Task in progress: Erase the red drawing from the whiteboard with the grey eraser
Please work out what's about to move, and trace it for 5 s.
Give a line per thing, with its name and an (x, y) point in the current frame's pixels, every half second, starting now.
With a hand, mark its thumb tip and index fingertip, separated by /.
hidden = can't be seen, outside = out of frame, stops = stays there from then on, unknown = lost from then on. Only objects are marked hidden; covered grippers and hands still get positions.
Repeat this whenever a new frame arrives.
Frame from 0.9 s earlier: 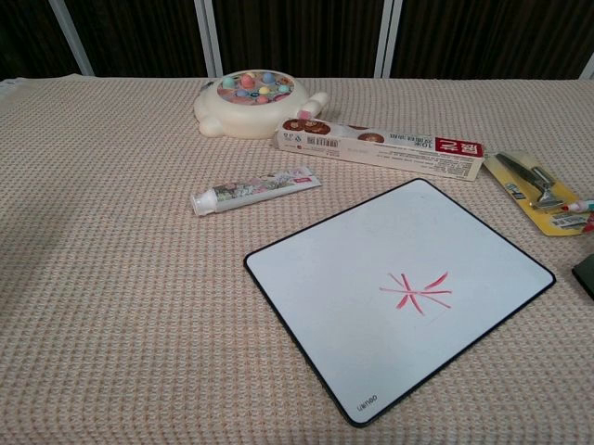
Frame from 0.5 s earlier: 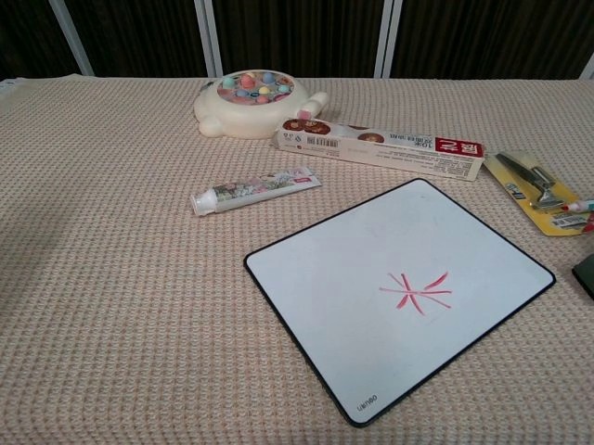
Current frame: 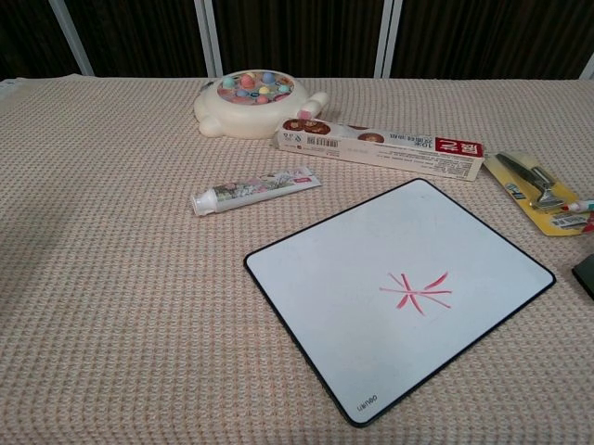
grey eraser: (592, 270) (592, 270) (592, 270) (592, 270) (592, 270) (592, 270) (592, 264) (588, 241) (490, 231) (417, 254) (410, 273)
right robot hand: outside outside outside outside outside outside outside (592, 259)/(570, 225) (502, 246)/(472, 216) (428, 269)/(401, 237) (420, 291)/(393, 256)

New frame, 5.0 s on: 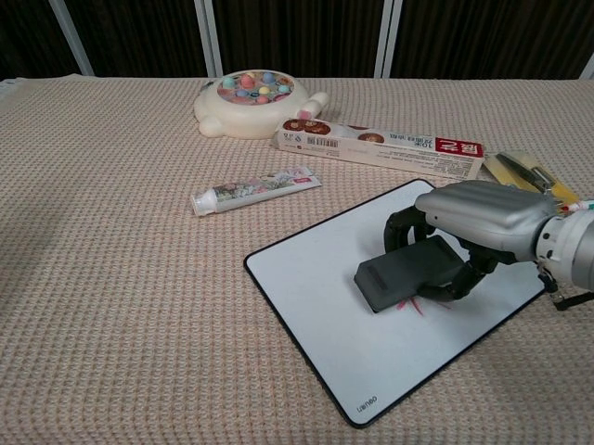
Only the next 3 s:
grey eraser: (410, 273) (442, 293) (449, 264) (483, 228) (539, 213) (592, 235) (592, 258)
right robot hand: (420, 291)/(393, 256) (455, 311)/(423, 275) (459, 283)/(432, 247) (493, 246)/(466, 209) (546, 232)/(523, 194) (592, 255)/(583, 211) (592, 275)/(586, 209)

